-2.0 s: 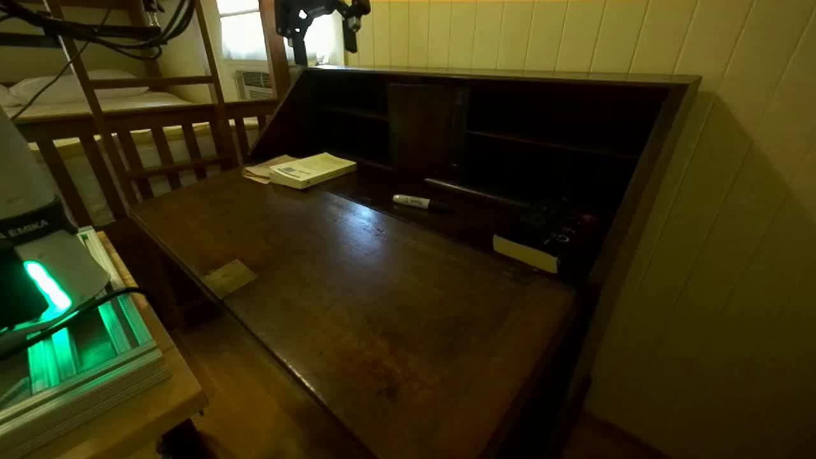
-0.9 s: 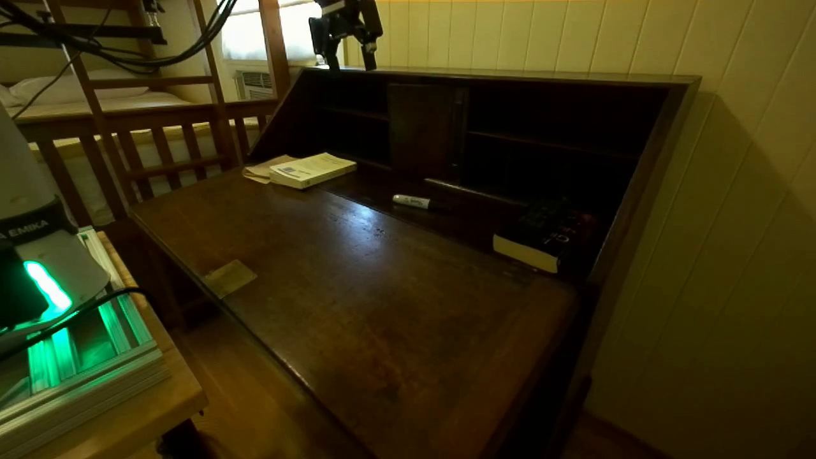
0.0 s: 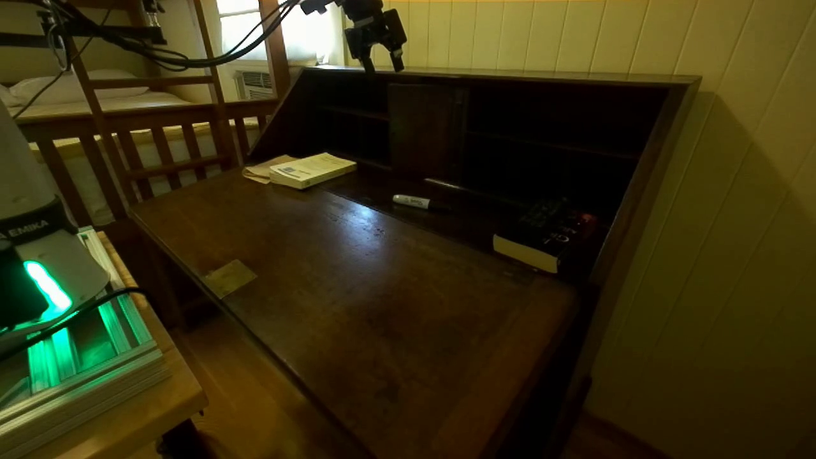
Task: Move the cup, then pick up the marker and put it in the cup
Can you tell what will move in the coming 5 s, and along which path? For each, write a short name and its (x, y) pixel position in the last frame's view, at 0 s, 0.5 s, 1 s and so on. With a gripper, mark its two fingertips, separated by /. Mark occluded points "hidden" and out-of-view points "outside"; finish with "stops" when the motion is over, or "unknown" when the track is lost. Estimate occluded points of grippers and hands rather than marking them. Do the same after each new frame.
gripper: (400, 70)/(374, 77) (401, 71)/(378, 77) (402, 82)/(385, 82) (401, 85)/(385, 80) (401, 92)/(386, 85) (405, 94)/(391, 86) (406, 95)/(392, 86) (410, 93)/(396, 84) (406, 98)/(393, 89) (410, 92)/(396, 87) (416, 94)/(400, 92)

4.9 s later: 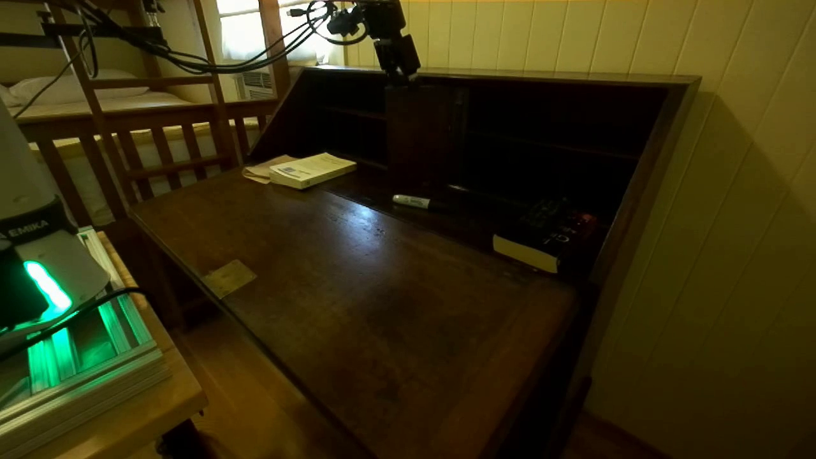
small dark wooden cabinet door: (420, 135) (422, 137) (429, 138) (435, 140) stops
gripper: (415, 92)/(400, 89) (420, 95)/(402, 97) (433, 89)/(412, 97) (443, 90)/(420, 101) (432, 84)/(412, 92) (405, 67)/(390, 73) (389, 73)/(380, 78) (393, 104)/(383, 103) (410, 122)/(398, 115) (414, 131)/(402, 120) (420, 131)/(407, 119)

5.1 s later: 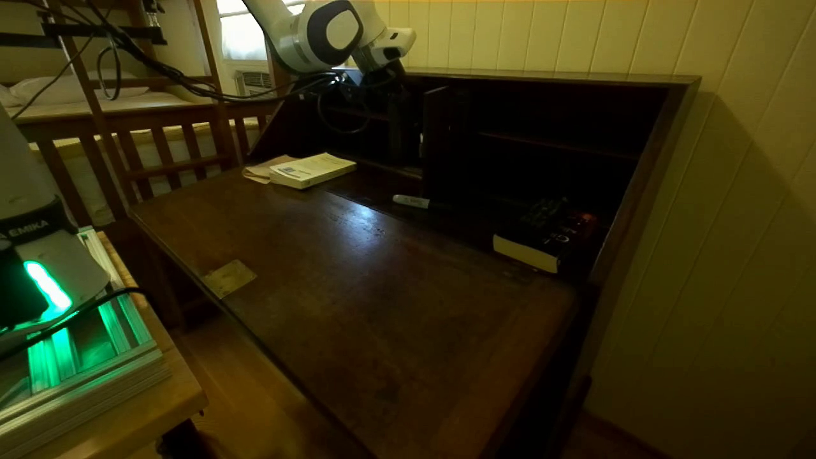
white patterned paper cup: (431, 145) (431, 145) (431, 145) (431, 145) (430, 145) (425, 146) (420, 147) (412, 149) (395, 152) (378, 154) (364, 157)
gripper: (421, 131)/(408, 119) (429, 135)/(417, 121) (434, 137)/(424, 122) (437, 140)/(427, 124) (437, 141)/(432, 130) (432, 139)/(431, 138) (425, 142)/(425, 141) (421, 143)/(421, 142) (401, 146)/(401, 145) (384, 147)/(384, 147) (373, 149)/(372, 148)

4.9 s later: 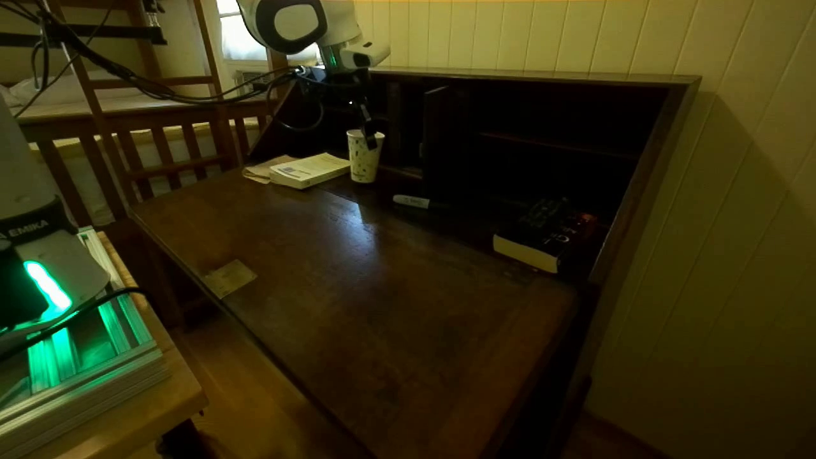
small dark wooden cabinet door: (437, 140) (437, 140) (437, 140) (437, 140) (437, 140) (437, 140) (437, 140) (437, 140) (432, 139) (421, 136) (422, 130)
gripper: (374, 148)/(373, 147) (371, 154)/(369, 153) (375, 151)/(366, 143) (370, 136)/(357, 123) (383, 114)/(365, 102) (403, 95)/(375, 89) (423, 92)/(391, 91) (438, 98)/(405, 98) (429, 99)/(399, 95) (416, 97)/(386, 88) (401, 93)/(373, 80)

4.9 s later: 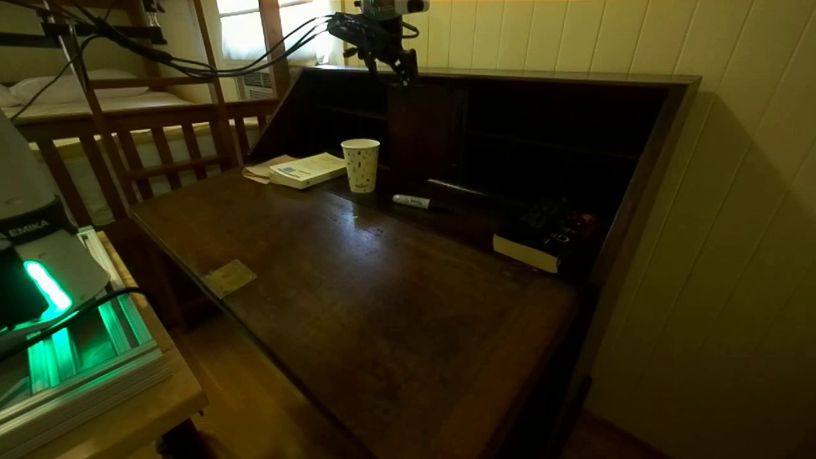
white marker with black cap: (420, 203) (420, 203) (420, 203) (420, 203) (420, 203) (420, 203) (420, 203) (420, 203) (420, 203) (419, 202) (415, 171)
gripper: (403, 93)/(375, 80) (410, 97)/(383, 86) (412, 103)/(386, 94) (410, 121)/(396, 113) (407, 149)/(404, 137) (411, 181)/(411, 167) (414, 201)/(415, 184) (431, 205)/(431, 188) (437, 211)/(435, 197) (440, 207)/(439, 202) (443, 189)/(442, 186)

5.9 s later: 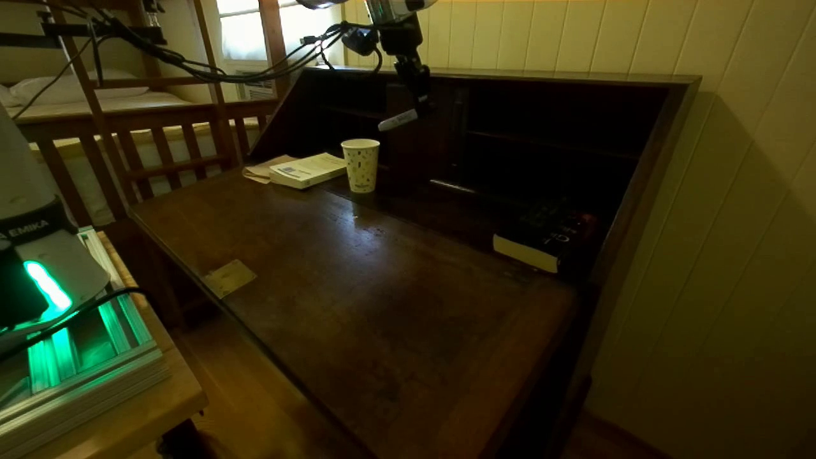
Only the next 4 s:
white marker with black cap: (407, 117) (384, 102) (364, 89) (361, 90) (360, 101) (364, 112) (368, 122) (369, 127) (369, 130)
gripper: (425, 111)/(421, 109) (399, 92)/(396, 91) (379, 77)/(374, 75) (373, 79)/(369, 78) (375, 88)/(370, 87) (380, 98)/(375, 96) (383, 108)/(378, 107) (384, 115)/(380, 113) (382, 118)/(378, 116)

